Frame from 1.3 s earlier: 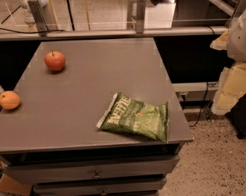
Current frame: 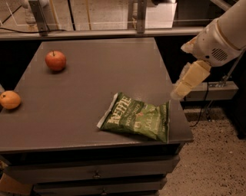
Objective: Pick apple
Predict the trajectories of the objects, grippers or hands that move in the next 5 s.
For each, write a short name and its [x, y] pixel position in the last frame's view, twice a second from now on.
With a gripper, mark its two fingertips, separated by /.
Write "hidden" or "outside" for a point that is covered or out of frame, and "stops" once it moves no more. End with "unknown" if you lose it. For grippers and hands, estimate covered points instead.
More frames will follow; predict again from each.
robot gripper with yellow fingers: [175, 96]/[183, 48] [148, 86]/[160, 44] [138, 83]/[153, 42] [133, 84]/[148, 44] [115, 82]/[131, 46] [99, 76]/[115, 44] [83, 74]/[99, 44] [68, 74]/[83, 45] [57, 75]/[73, 47] [50, 74]/[66, 50] [51, 70]/[65, 50]

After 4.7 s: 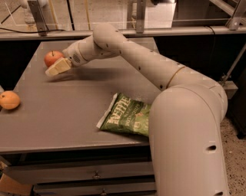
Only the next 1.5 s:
red apple: [55, 61] [59, 58] [63, 54] [66, 52]
robot gripper with yellow fingers: [48, 73]/[63, 51] [52, 68]/[66, 49] [56, 63]/[68, 46] [59, 60]/[69, 44]

